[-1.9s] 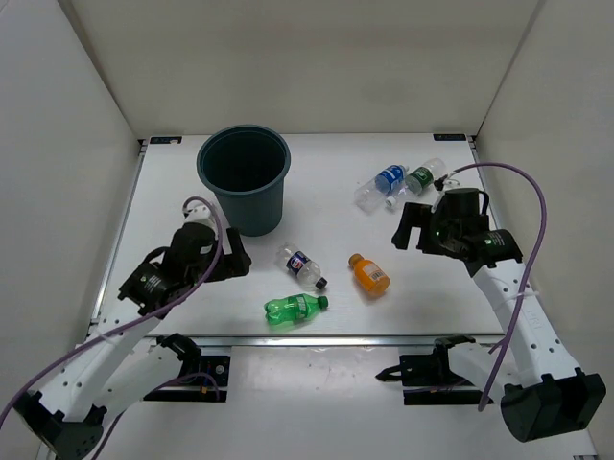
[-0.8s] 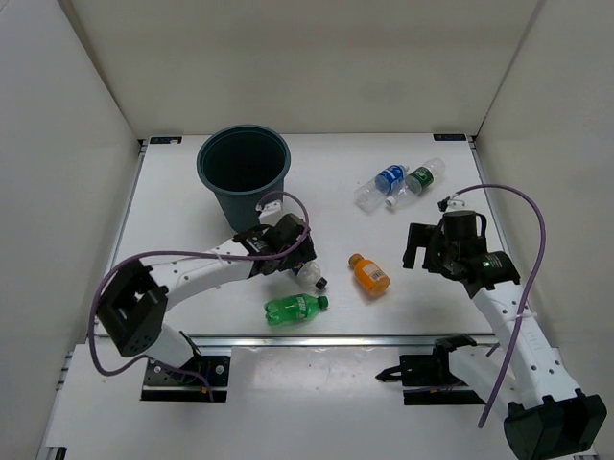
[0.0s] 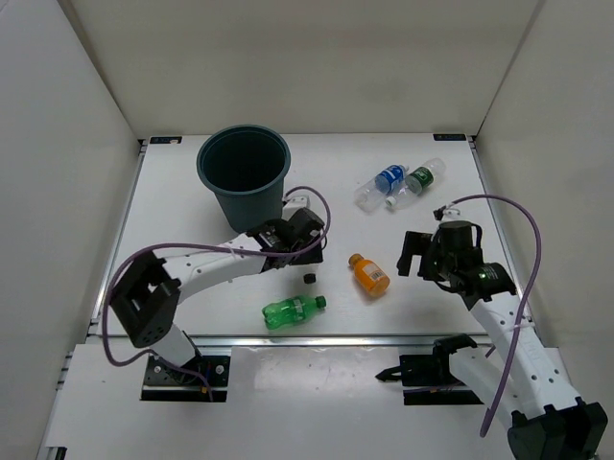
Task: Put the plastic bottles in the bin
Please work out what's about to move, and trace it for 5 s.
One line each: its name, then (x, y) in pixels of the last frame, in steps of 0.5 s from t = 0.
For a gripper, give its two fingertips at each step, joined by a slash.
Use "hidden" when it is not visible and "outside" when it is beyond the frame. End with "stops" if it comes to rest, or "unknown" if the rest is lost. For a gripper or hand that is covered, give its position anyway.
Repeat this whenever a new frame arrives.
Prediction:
clear bottle with dark label and black cap: (307, 253) (250, 153) hidden hidden hidden hidden hidden hidden hidden hidden hidden
orange bottle: (369, 275) (369, 275) (362, 266) (358, 260) (353, 251) (347, 238) (346, 235) (347, 238) (318, 194) (249, 154) (237, 190)
robot's left gripper: (297, 255)/(319, 254) (237, 138)/(261, 131) (226, 147)/(261, 141) (233, 238)/(265, 243) (217, 276)/(249, 277) (218, 282)/(249, 282) (218, 285)/(249, 285) (219, 287)/(250, 287) (218, 287)/(249, 288) (223, 288)/(253, 291) (248, 281)/(275, 293)
robot's right gripper: (399, 264)/(435, 268) (374, 272)/(408, 269) (362, 271)/(394, 263) (350, 272)/(378, 257) (358, 268)/(375, 239) (325, 204)/(356, 189) (332, 230)/(365, 233) (340, 226)/(367, 233) (310, 188)/(332, 188) (217, 118)/(238, 109) (237, 149)/(268, 134)

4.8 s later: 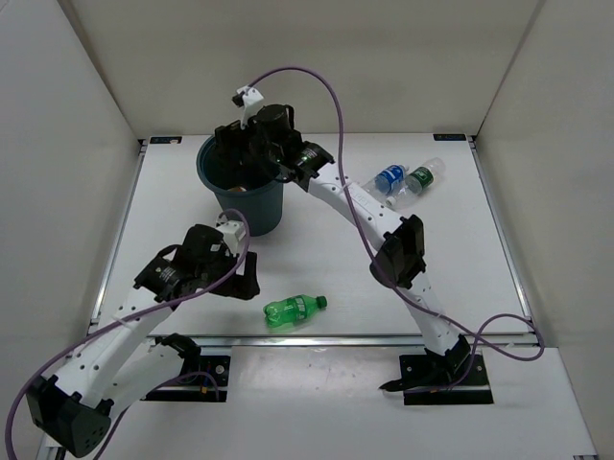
green bottle: (294, 310) (297, 302) (301, 293) (265, 196) (229, 135) (246, 168) (260, 181) stops
clear bottle with green label: (416, 183) (416, 183) (416, 183) (416, 183) (416, 183) (417, 184) (419, 188) (405, 154) (307, 116) (242, 136) (235, 179)
robot's left gripper: (229, 283)/(259, 290) (265, 288)/(288, 305) (278, 303)/(294, 318) (285, 185)/(309, 195) (211, 144)/(237, 141) (226, 143)/(262, 143) (241, 255)/(272, 260) (226, 250)/(258, 250) (216, 265)/(248, 264) (213, 269)/(244, 270) (250, 233)/(281, 242)
robot's right gripper: (213, 154)/(242, 139) (321, 167)/(355, 160) (392, 212)/(425, 220) (416, 214)/(448, 229) (422, 180)/(451, 195) (421, 164)/(448, 180) (418, 178)/(439, 191) (433, 167)/(450, 176) (272, 100)/(291, 92) (213, 123)/(238, 105) (285, 94)/(320, 82)

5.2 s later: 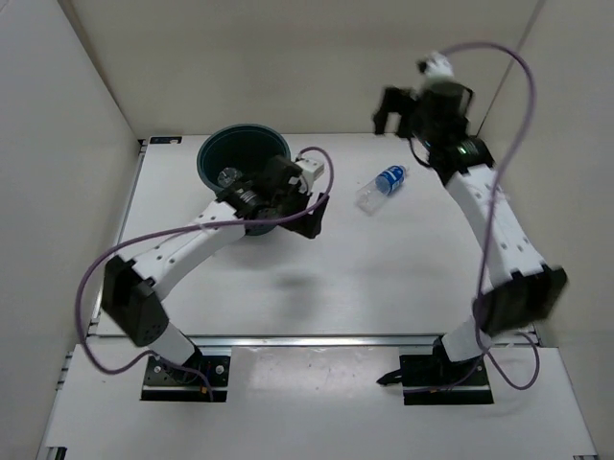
clear bottle with blue label: (381, 187) (383, 189) (385, 187) (388, 184) (382, 180) (353, 134) (269, 110) (247, 121) (259, 137) (250, 153) (247, 157)
robot's left gripper: (291, 217)/(319, 230) (355, 179)/(379, 193) (360, 173)/(384, 184) (374, 179)/(398, 188) (372, 193)/(390, 194) (355, 158)/(376, 163) (233, 117)/(259, 118) (230, 145)/(254, 144) (249, 149)/(273, 149) (234, 144)/(268, 142) (160, 241)/(193, 224)
robot's right gripper: (375, 115)/(413, 115) (462, 245)/(494, 269) (448, 251)/(483, 271) (444, 251)/(479, 269) (446, 244)/(481, 262) (441, 243)/(475, 259) (424, 246)/(456, 261) (426, 243)/(458, 259) (425, 244)/(457, 260) (425, 246)/(456, 262) (424, 260)/(457, 276)

